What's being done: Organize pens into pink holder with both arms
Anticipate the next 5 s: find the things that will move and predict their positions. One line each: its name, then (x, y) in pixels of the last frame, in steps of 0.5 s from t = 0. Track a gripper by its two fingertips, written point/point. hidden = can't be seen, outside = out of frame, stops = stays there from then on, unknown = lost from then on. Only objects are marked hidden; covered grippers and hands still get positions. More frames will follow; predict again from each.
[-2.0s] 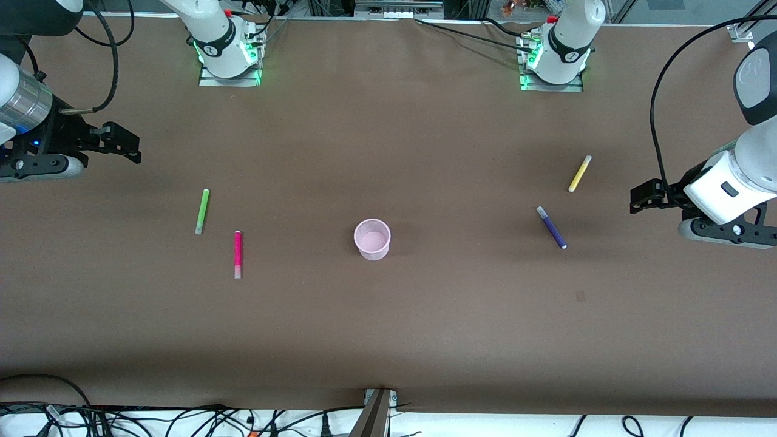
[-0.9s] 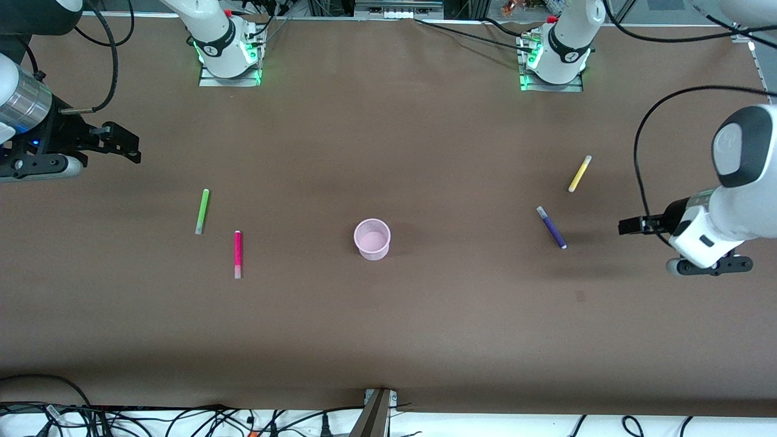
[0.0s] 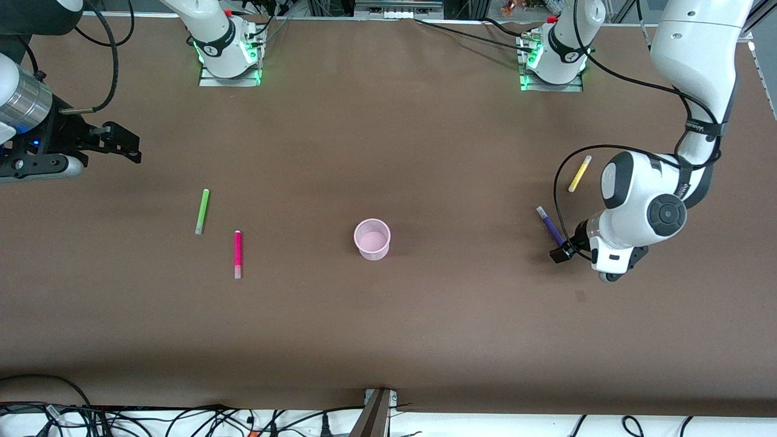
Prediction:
purple pen: (551, 227) (551, 227) (551, 227) (551, 228) (534, 231) (503, 235) (472, 239) (446, 243) (420, 247) (403, 248) (395, 246)
robot's left gripper: (552, 254)/(576, 234) (547, 244)/(568, 224) (545, 237)/(561, 223) (547, 232)/(554, 225) (548, 237)/(552, 234) (529, 246)/(532, 240) (465, 246)/(468, 240) (437, 257)/(441, 251) (419, 260)/(423, 255) (404, 253)/(408, 248) (396, 252)/(401, 247)
robot's right gripper: (89, 162)/(137, 159) (92, 162)/(140, 159) (96, 162)/(144, 158) (96, 162)/(144, 158) (96, 162)/(144, 158) (96, 162)/(144, 158) (96, 162)/(144, 158) (122, 182)/(166, 178) (157, 215)/(196, 209) (204, 241)/(238, 236) (221, 244)/(246, 243)

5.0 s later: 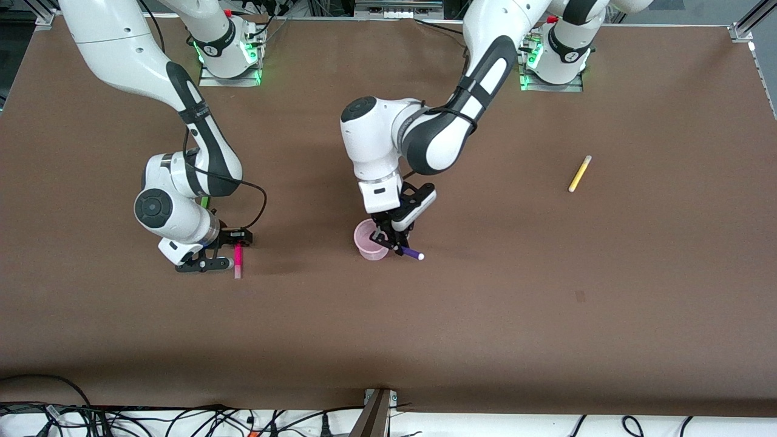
purple pen: (396, 246) (381, 238) (381, 240) (378, 235) stops
pink pen: (238, 254) (238, 254) (238, 254) (239, 254) (245, 253) (264, 248) (303, 235) (343, 225) (369, 226) (380, 227) (374, 238)
robot's left gripper: (398, 252)/(402, 248) (385, 244)/(390, 240) (384, 247)/(391, 241) (371, 254)/(396, 235) (417, 257)/(448, 231) (506, 228)/(547, 209) (585, 216)/(633, 209) (644, 216)/(689, 218) (661, 210)/(706, 215) stops
robot's right gripper: (220, 245)/(246, 243) (229, 239)/(245, 239) (234, 239)/(241, 239) (235, 239)/(240, 239) (243, 237)/(249, 238) (263, 230)/(269, 232) (311, 214)/(316, 218) (349, 211)/(353, 217) (384, 211)/(387, 216) (394, 213)/(396, 220) (388, 234)/(389, 241)

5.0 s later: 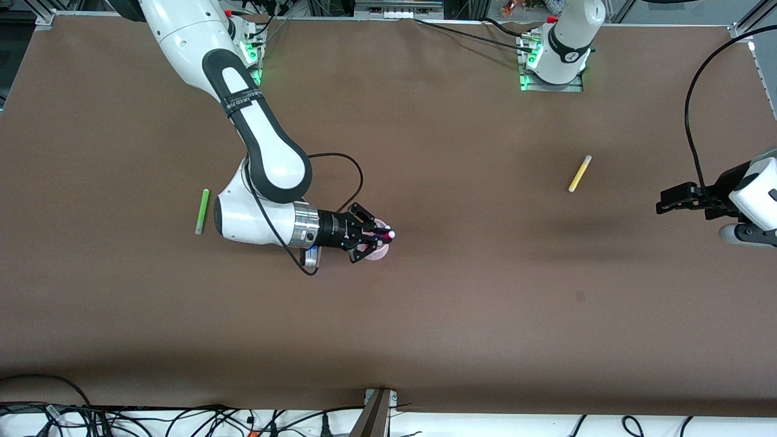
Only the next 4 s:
robot's right gripper: (389, 233)/(389, 240) (391, 241)/(390, 248) (398, 238)/(397, 245) (400, 231)/(399, 240) (399, 227)/(397, 243) (378, 214)/(382, 249) (302, 210)/(319, 241) (215, 183)/(242, 201) (136, 151)/(174, 155)

